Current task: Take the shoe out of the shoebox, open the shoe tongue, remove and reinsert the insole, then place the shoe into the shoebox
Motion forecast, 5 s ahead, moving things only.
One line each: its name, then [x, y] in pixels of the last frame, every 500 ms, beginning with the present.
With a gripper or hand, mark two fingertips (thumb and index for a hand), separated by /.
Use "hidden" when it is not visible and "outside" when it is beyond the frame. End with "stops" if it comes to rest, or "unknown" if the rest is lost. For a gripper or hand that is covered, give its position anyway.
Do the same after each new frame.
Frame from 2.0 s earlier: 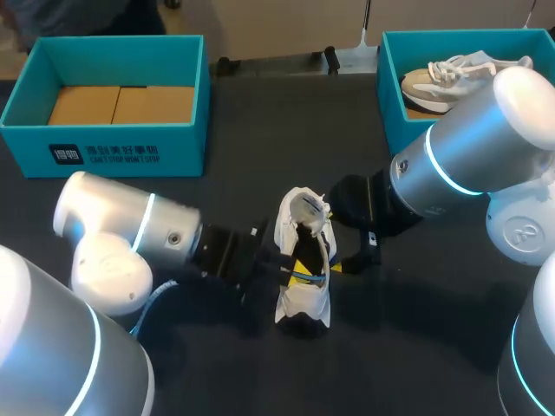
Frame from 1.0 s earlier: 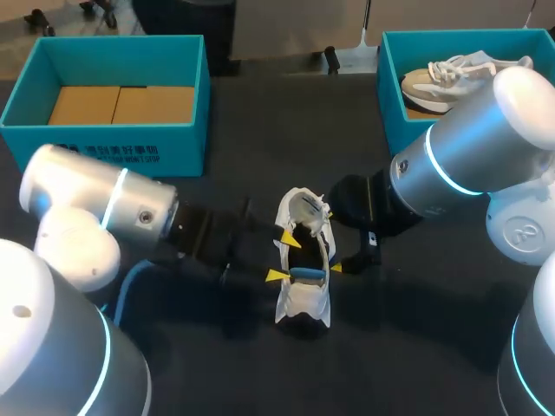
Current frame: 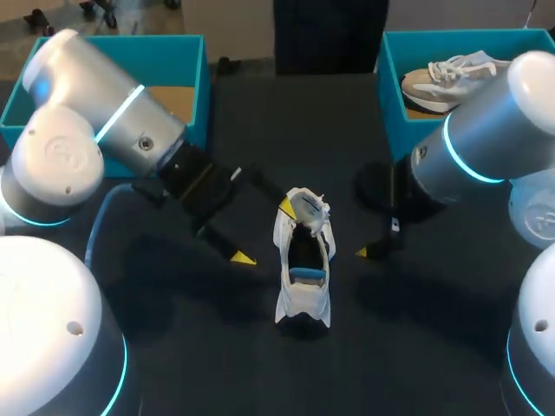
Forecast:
hand on the left: outside outside outside [243, 0]/[258, 13] outside outside outside outside [245, 1]/[257, 16] [243, 4]/[254, 24] [241, 8]/[251, 32]
robot's left gripper: [292, 220]/[256, 260] [293, 219]/[257, 259] [295, 223]/[257, 260] [298, 213]/[251, 240] [309, 214]/[257, 226] [301, 211]/[263, 209] [286, 211]/[284, 211] [292, 232]/[291, 232] [298, 255]/[298, 255] [300, 269]/[299, 269] [305, 270]/[304, 270]
robot's right gripper: [364, 253]/[366, 208] [394, 237]/[398, 194] [427, 230]/[423, 182] [456, 218]/[448, 170] stops

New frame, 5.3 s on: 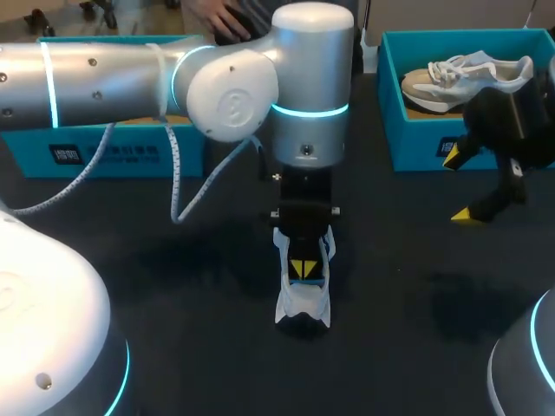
robot's left gripper: [303, 272]/[303, 272] [304, 289]/[304, 289] [304, 303]/[303, 303] [301, 289]/[300, 289] [297, 300]/[296, 300] [301, 304]/[301, 304] [301, 281]/[301, 281] [308, 270]/[307, 270] [304, 286]/[303, 286] [304, 301]/[304, 301] [306, 279]/[305, 279]

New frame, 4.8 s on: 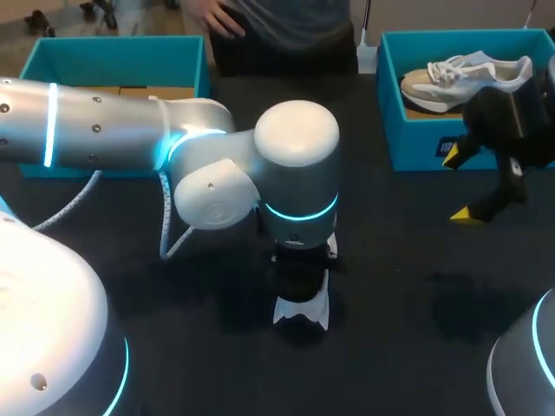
robot's left gripper: [306, 291]/[305, 291] [308, 270]/[307, 270] [310, 263]/[310, 263] [314, 267]/[313, 267] [305, 278]/[305, 278] [305, 292]/[304, 292] [303, 299]/[302, 299] [302, 303]/[301, 303] [304, 306]/[304, 305] [306, 299]/[305, 299] [309, 282]/[308, 282]

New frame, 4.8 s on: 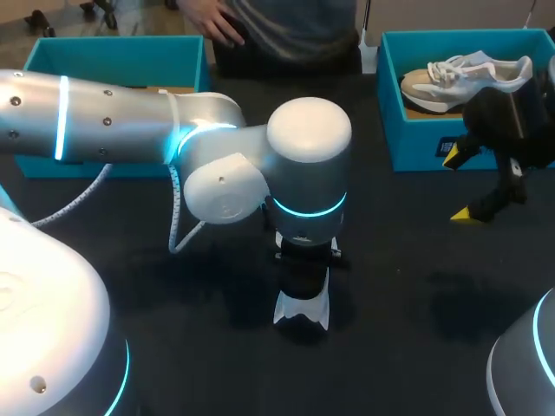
hand on the left: [232, 12]/[244, 42] [231, 12]/[243, 42] [230, 11]/[243, 41] [229, 11]/[242, 41] [229, 9]/[242, 38] [229, 3]/[242, 28] [227, 0]/[240, 20] outside outside [285, 26]/[280, 39] [278, 26]/[271, 38]
robot's left gripper: [307, 289]/[307, 288] [308, 272]/[308, 272] [311, 270]/[310, 270] [311, 256]/[310, 256] [323, 252]/[290, 252] [326, 248]/[279, 248] [331, 222]/[284, 221] [326, 198]/[290, 195] [318, 209]/[297, 207] [307, 238]/[289, 236] [308, 229]/[296, 229]

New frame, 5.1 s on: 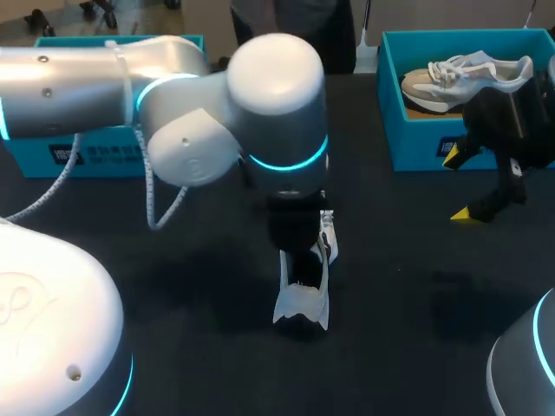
white sneaker: [304, 261] [304, 261] [304, 261] [304, 261] [304, 261] [304, 261] [304, 261] [304, 261] [301, 256] [296, 243] [283, 203]
hand on the left: [276, 26]/[269, 38] [354, 30]/[347, 44] [368, 7]/[362, 18] [326, 14]/[319, 24] [281, 22]/[272, 32] [235, 30]/[225, 39] [249, 21]/[238, 40] [280, 11]/[272, 30] [286, 6]/[277, 25] [298, 4]/[290, 22] outside
robot's left gripper: [308, 234]/[296, 234] [310, 252]/[294, 255] [300, 242]/[273, 258] [301, 235]/[262, 265] [299, 228]/[276, 270] [292, 251]/[285, 300] [309, 284]/[306, 333] [305, 294]/[304, 338] [302, 312]/[302, 329] [293, 299]/[292, 313] [279, 260]/[278, 273]

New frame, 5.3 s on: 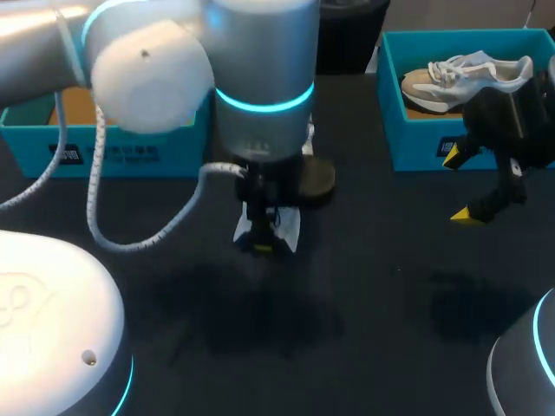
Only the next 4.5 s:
white sneaker: [276, 179] [271, 160] [269, 160] [250, 142] [231, 124] [212, 107] [154, 83] [97, 62] [52, 44] [38, 38]
hand on the left: outside outside outside outside outside outside [287, 7]/[283, 16] [288, 19]/[281, 30] [320, 15]/[316, 27] outside
hand on the right: outside outside outside outside outside outside outside [389, 26]/[401, 29] [400, 12]/[408, 16] outside
robot's left gripper: [267, 234]/[265, 248] [261, 218]/[259, 232] [260, 218]/[258, 232] [261, 214]/[259, 228] [235, 185]/[232, 197] [191, 156]/[187, 167] [128, 129]/[123, 139] [70, 103]/[66, 111] [24, 82]/[19, 90] [1, 74]/outside

